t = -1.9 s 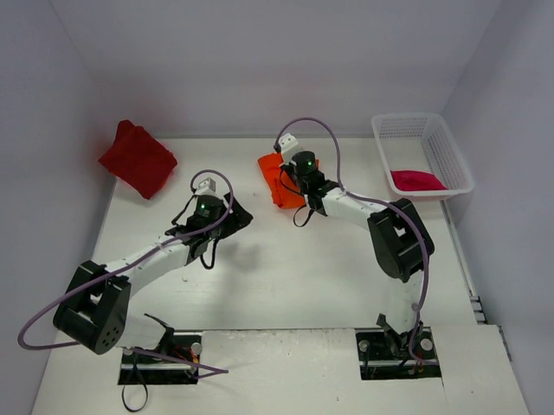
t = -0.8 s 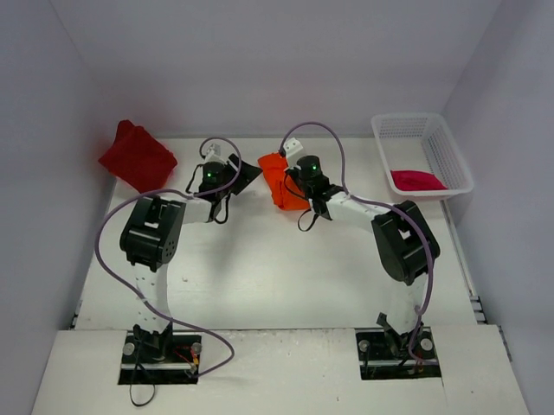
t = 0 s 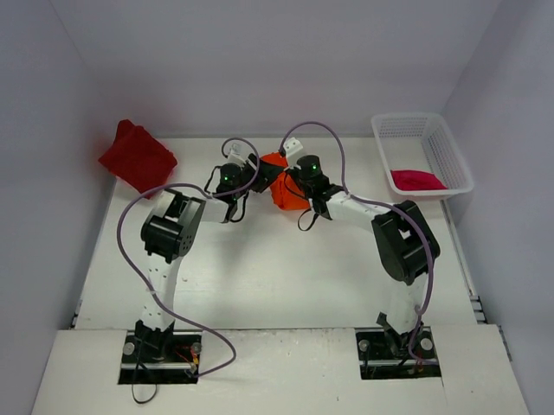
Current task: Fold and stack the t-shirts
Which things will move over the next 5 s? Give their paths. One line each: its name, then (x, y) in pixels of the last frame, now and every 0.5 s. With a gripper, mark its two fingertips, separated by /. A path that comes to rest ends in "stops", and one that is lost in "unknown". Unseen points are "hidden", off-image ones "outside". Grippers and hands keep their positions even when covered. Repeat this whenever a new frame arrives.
orange t-shirt: (289, 181) (290, 182) (291, 186) (293, 189) (291, 193) (289, 199) (287, 211) (283, 219) (279, 221) stops
robot's left gripper: (278, 177)/(284, 169) (278, 190)/(283, 181) (281, 195)/(288, 186) (292, 206)/(300, 198) (285, 216)/(294, 208) (283, 221)/(292, 213) (285, 235)/(295, 227) (282, 249)/(293, 242) (279, 255)/(290, 248) (266, 241)/(277, 233) (255, 216)/(266, 207)
robot's right gripper: (303, 170)/(304, 170) (303, 168)/(304, 167) (303, 168)/(304, 167) (308, 170)/(309, 169) (311, 171)/(312, 170) (310, 180)/(312, 179) (304, 194)/(306, 194) (303, 202)/(304, 201) (300, 203)/(302, 202) stops

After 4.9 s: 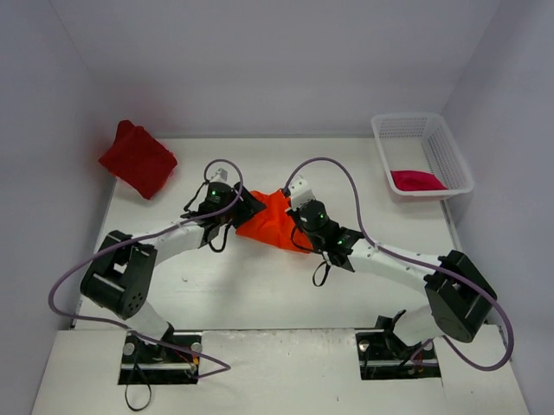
orange t-shirt: (277, 221) (279, 222) (280, 223) (275, 223) (272, 223) (267, 224) (264, 226) (260, 226) (253, 228) (248, 229) (245, 229)
robot's left gripper: (254, 215)/(265, 207) (260, 227)/(271, 219) (261, 227)/(271, 219) (259, 231)/(268, 223) (257, 233)/(267, 225) (255, 234)/(265, 226) (251, 236)/(261, 227) (251, 237)/(261, 228) (242, 242)/(253, 234) (242, 242)/(253, 234) (232, 231)/(245, 224)
robot's right gripper: (299, 206)/(301, 206) (298, 209)/(300, 208) (290, 205)/(291, 204) (281, 201)/(282, 200) (274, 197)/(275, 196) (264, 200)/(265, 199) (261, 202)/(262, 201) (258, 199)/(259, 198) (255, 196)/(257, 195) (248, 203)/(249, 202) (246, 201)/(247, 200)

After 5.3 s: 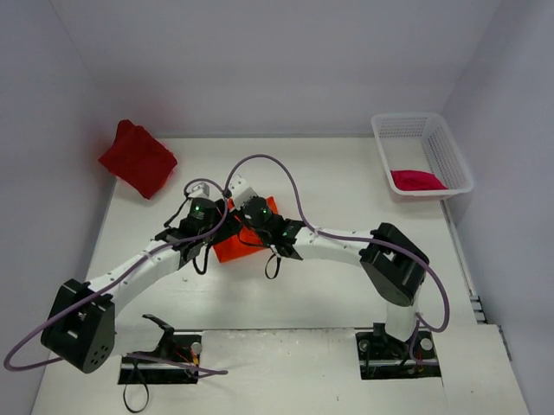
orange t-shirt: (243, 229) (240, 230) (233, 229) stops
robot's left gripper: (227, 232)/(241, 225) (216, 227)/(230, 220) (197, 226)/(210, 218) (186, 229)/(200, 220) (181, 229)/(194, 219) (187, 228)/(201, 219) (192, 229)/(205, 220) (197, 232)/(210, 223) (205, 229)/(216, 220) (210, 229)/(219, 222) (216, 231)/(223, 225)
robot's right gripper: (245, 204)/(246, 203) (244, 205)/(245, 204) (236, 200)/(237, 199) (231, 206)/(232, 205) (214, 221)/(238, 200) (250, 197)/(279, 179) (255, 216)/(280, 200) (250, 222)/(275, 205) (249, 223)/(274, 207) (246, 220)/(271, 203) (246, 219)/(271, 202)

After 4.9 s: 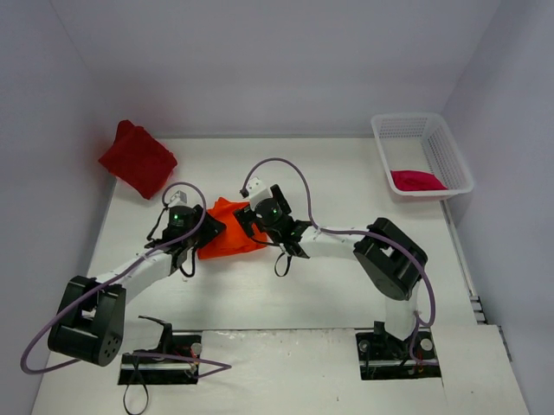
orange t-shirt: (230, 228) (229, 228) (227, 228) (218, 225) (212, 225) stops
robot's left gripper: (215, 231)/(223, 225) (218, 228)/(220, 226) (217, 224)/(219, 222) (212, 218)/(214, 216) (209, 219)/(211, 217) (205, 222)/(211, 218) (194, 231)/(209, 218) (183, 229)/(198, 215) (164, 235)/(178, 219) (167, 239)/(181, 224) (168, 234)/(182, 218)

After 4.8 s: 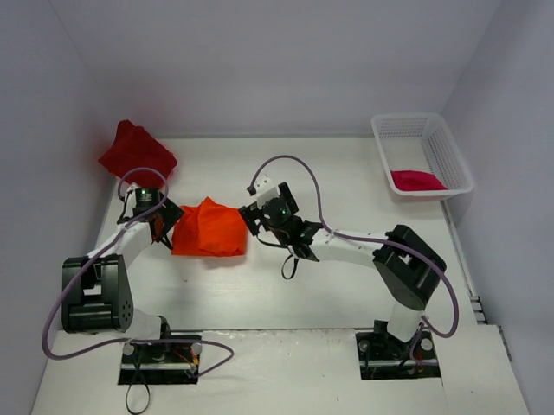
orange t-shirt: (209, 228) (215, 229) (234, 231) (237, 232) (239, 233) (239, 233) (236, 231) (239, 232) (244, 232) stops
robot's left gripper: (166, 230)/(180, 214) (173, 235)/(187, 220) (200, 231)/(215, 218) (205, 231)/(219, 218) (203, 234)/(218, 220) (203, 234)/(217, 221) (203, 235)/(217, 221) (206, 233)/(220, 221) stops
robot's right gripper: (251, 216)/(277, 199) (250, 217)/(277, 200) (249, 217)/(276, 200) (238, 227)/(264, 209) (235, 247)/(261, 230) (237, 249)/(256, 237) (242, 242)/(247, 239) (247, 234)/(252, 231) (239, 235)/(261, 222) (233, 234)/(252, 220) (234, 234)/(245, 226)

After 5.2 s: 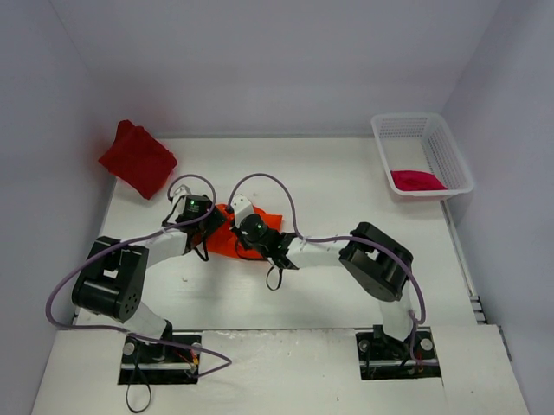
orange t-shirt: (242, 232) (243, 231) (245, 230) (244, 229) (242, 231) (241, 233) (240, 235) (239, 235) (235, 235) (228, 236) (223, 238)
robot's left gripper: (209, 230)/(224, 218) (211, 228)/(225, 216) (213, 228)/(228, 216) (213, 228)/(228, 216) (213, 229)/(227, 216) (209, 235)/(223, 223) (205, 236)/(220, 224) (201, 222)/(218, 210) (199, 225)/(215, 213) (197, 225)/(213, 213) (190, 228)/(205, 215)
robot's right gripper: (239, 232)/(241, 230) (240, 231)/(242, 229) (240, 225)/(242, 224) (237, 224)/(239, 222) (233, 227)/(235, 225) (233, 227)/(235, 225) (232, 227)/(235, 226) (231, 228)/(234, 226) (228, 228)/(231, 226) (220, 227)/(223, 225) (211, 243)/(214, 240)

